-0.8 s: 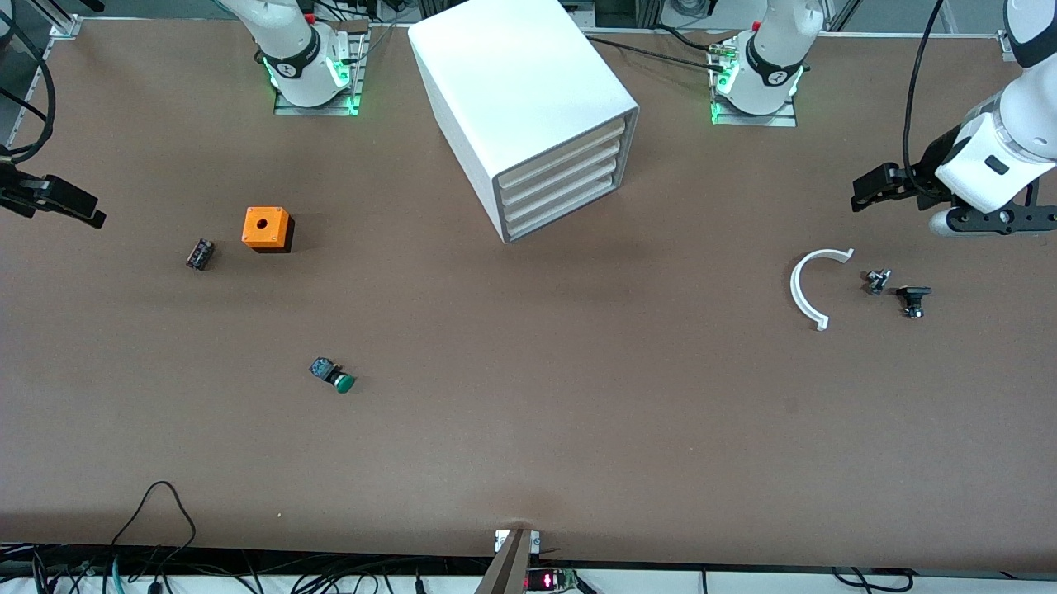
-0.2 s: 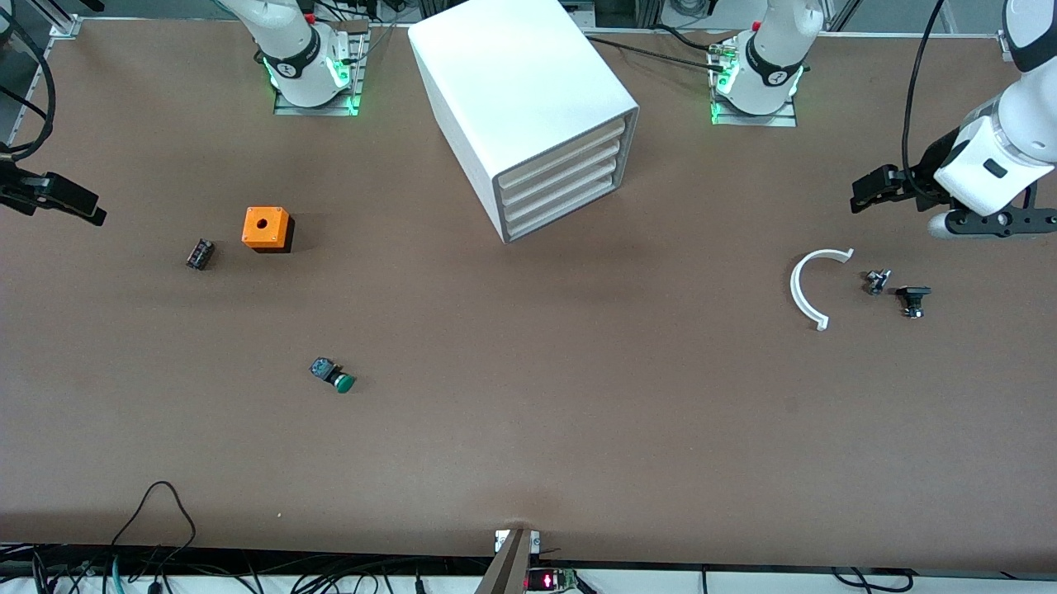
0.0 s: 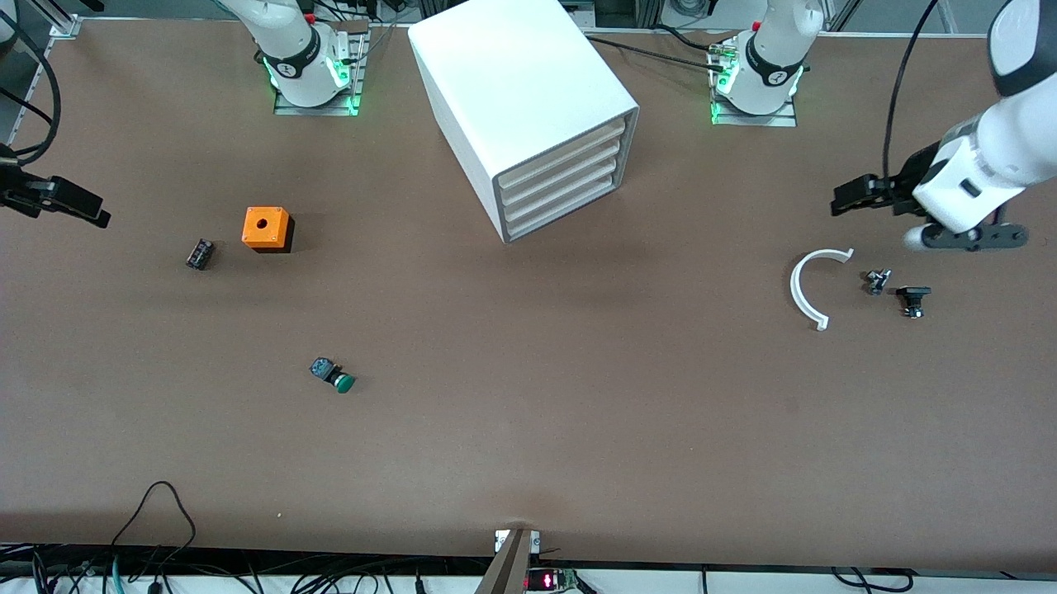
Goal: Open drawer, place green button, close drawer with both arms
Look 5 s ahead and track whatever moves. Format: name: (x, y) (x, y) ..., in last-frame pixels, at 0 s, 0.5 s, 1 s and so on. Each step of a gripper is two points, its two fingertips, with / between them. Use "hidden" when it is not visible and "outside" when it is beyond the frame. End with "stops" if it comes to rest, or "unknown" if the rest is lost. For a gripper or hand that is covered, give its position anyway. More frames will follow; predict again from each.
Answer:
green push button: (332, 375) (332, 375) (332, 375) (332, 375) (332, 375) (332, 375) (332, 375) (332, 379) (346, 381) (401, 353) (483, 301)
white drawer: (535, 162) (535, 162) (535, 162) (535, 162) (535, 162) (541, 168) (570, 209) (582, 227) stops
robot's left gripper: (832, 210)/(887, 210) (736, 231)/(776, 231) (635, 226)/(665, 226) (585, 204)/(609, 211) (570, 181)/(593, 189) (563, 180)/(573, 184) (609, 244)/(613, 245) (617, 267)/(631, 272) (694, 294)/(724, 314) (845, 234)/(895, 261) (890, 199)/(952, 213)
robot's right gripper: (42, 213)/(105, 223) (98, 266)/(156, 272) (197, 314)/(248, 310) (246, 353)/(288, 327) (301, 373)/(335, 339) (302, 382)/(334, 348) (300, 386)/(332, 353) (313, 379)/(327, 364) (312, 390)/(327, 375) (383, 371)/(396, 350) (487, 311)/(493, 289)

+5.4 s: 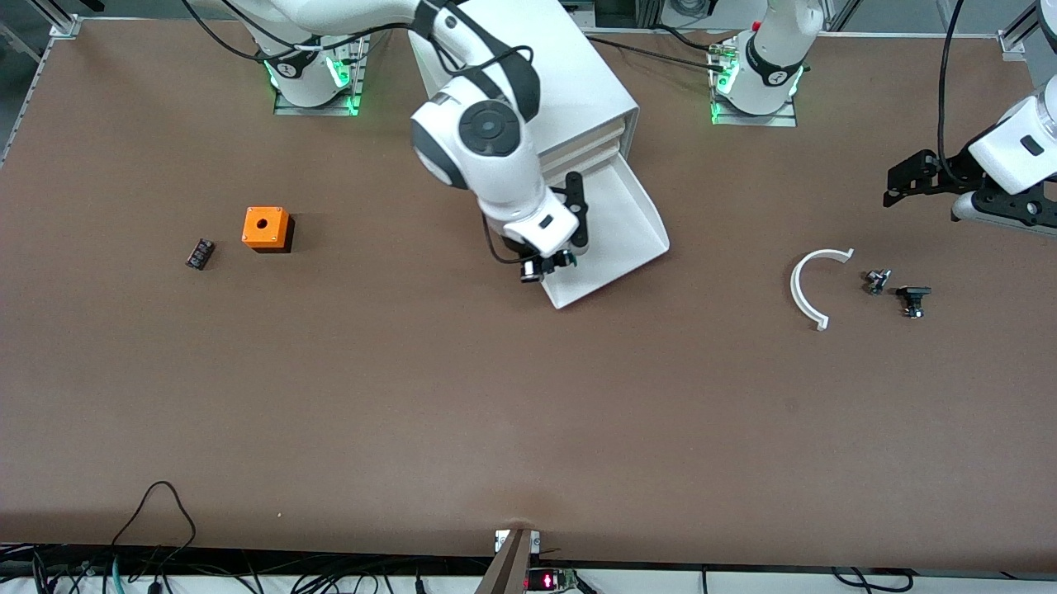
green push button: (540, 264) (559, 251) (575, 243) (576, 248) (576, 248) (576, 248) (576, 248) (569, 235) (555, 211) hidden hidden
white drawer: (583, 229) (583, 229) (583, 229) (583, 229) (583, 229) (583, 229) (583, 229) (575, 217) (555, 189) (535, 162) (535, 162)
robot's left gripper: (886, 202)/(948, 216) (887, 203)/(949, 216) (890, 205)/(951, 217) (891, 206)/(952, 218) (885, 207)/(947, 220) (824, 245)/(877, 252) (688, 305)/(731, 295) (621, 285)/(660, 271) (582, 241)/(621, 231) (561, 204)/(600, 197) (609, 253)/(649, 245)
robot's right gripper: (537, 278)/(536, 258) (560, 260)/(555, 242) (566, 257)/(560, 240) (573, 266)/(563, 226) (539, 278)/(542, 231) (436, 308)/(476, 263) (319, 300)/(378, 296) (158, 280)/(211, 301) (12, 206)/(78, 221) (36, 165)/(102, 174) (46, 170)/(110, 178)

